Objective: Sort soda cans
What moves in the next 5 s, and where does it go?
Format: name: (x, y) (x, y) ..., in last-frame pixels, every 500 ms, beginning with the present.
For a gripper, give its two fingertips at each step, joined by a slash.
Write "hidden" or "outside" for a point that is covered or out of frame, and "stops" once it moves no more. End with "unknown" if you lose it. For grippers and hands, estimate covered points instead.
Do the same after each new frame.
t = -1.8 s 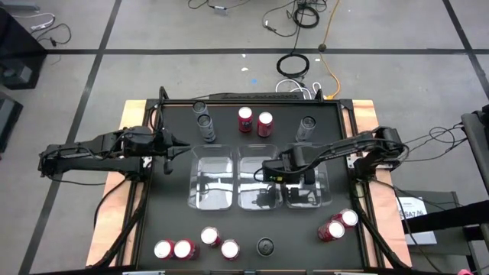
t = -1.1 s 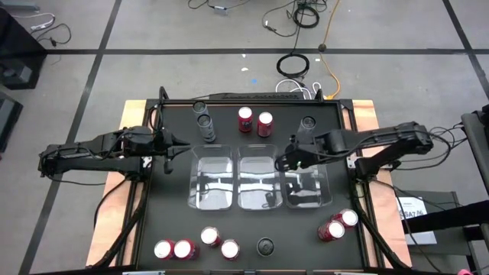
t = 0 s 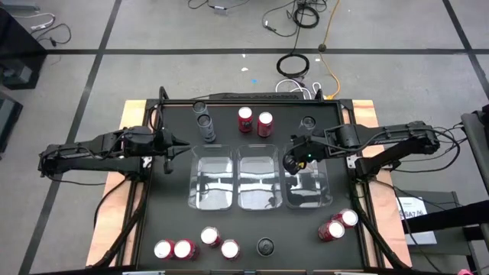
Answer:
robot's right gripper: (287, 155)/(290, 153) (282, 155)/(285, 152) (279, 148)/(282, 146) (278, 143)/(281, 141) (278, 135)/(282, 133) (277, 137)/(284, 134) (277, 133)/(291, 128) (285, 130)/(299, 128) (298, 123)/(312, 122) (303, 118)/(317, 117) (302, 118)/(318, 116)

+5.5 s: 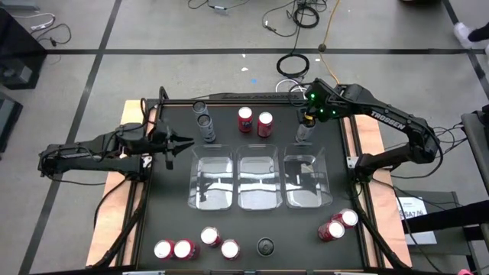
tall silver can: (306, 129) (306, 129) (306, 129) (306, 130) (306, 129) (302, 123) (282, 120) (264, 131) (257, 147) (252, 154) (248, 161)
robot's right gripper: (301, 118)/(319, 116) (297, 123)/(315, 119) (298, 125)/(316, 122) (300, 126)/(313, 124) (303, 126)/(315, 124) (308, 122)/(320, 121) (286, 116)/(295, 114) (268, 126)/(277, 120) (257, 146)/(267, 138) (247, 156)/(257, 148) (244, 160)/(254, 152)

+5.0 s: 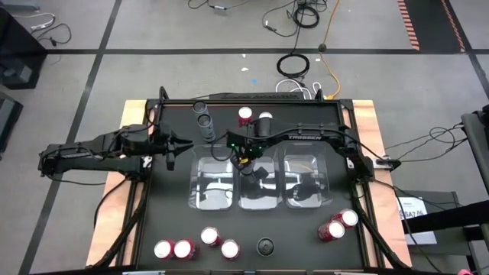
robot's right gripper: (244, 160)/(254, 152) (245, 158)/(256, 150) (244, 158)/(255, 150) (244, 158)/(255, 151) (244, 158)/(255, 151) (242, 159)/(255, 149) (241, 163)/(254, 153) (244, 148)/(257, 137) (269, 135)/(284, 125) (259, 121)/(269, 110) (263, 121)/(270, 110)

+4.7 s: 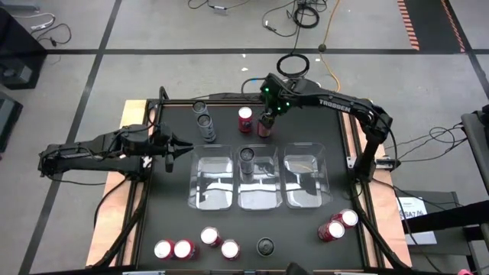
red soda can: (264, 125) (264, 125) (264, 125) (265, 124) (273, 117) (295, 121) (302, 141) (306, 153) (309, 156) stops
robot's right gripper: (262, 119)/(271, 108) (262, 119)/(270, 108) (260, 122)/(267, 111) (260, 125)/(268, 114) (265, 122)/(273, 114) (292, 121)/(304, 115) (295, 150)/(309, 145) (296, 162)/(309, 160) (304, 157)/(318, 155) stops

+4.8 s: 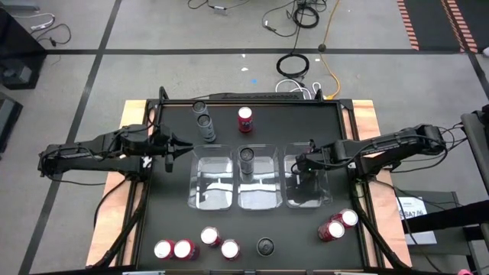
robot's right gripper: (303, 159)/(317, 157) (303, 158)/(317, 155) (304, 156)/(318, 153) (304, 157)/(318, 154) (303, 158)/(317, 155) (301, 158)/(319, 154) (303, 152)/(320, 147) (292, 119)/(308, 117) (253, 107)/(268, 98) (241, 106)/(255, 98) (238, 114)/(252, 105)

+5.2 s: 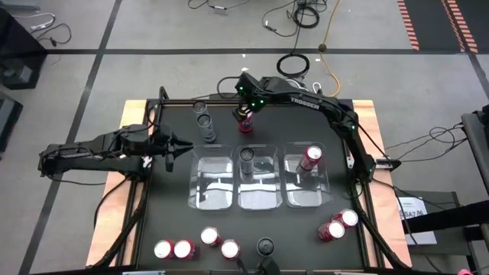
red soda can: (245, 120) (246, 120) (246, 120) (247, 120) (258, 109) hidden (293, 148) (293, 153) (293, 158) stops
robot's right gripper: (238, 115)/(251, 106) (240, 118)/(253, 108) (239, 120)/(252, 110) (243, 119)/(252, 112) (259, 108)/(271, 100) (289, 129)/(303, 124) (291, 151)/(305, 147) (292, 158)/(306, 154) (289, 158)/(303, 155) stops

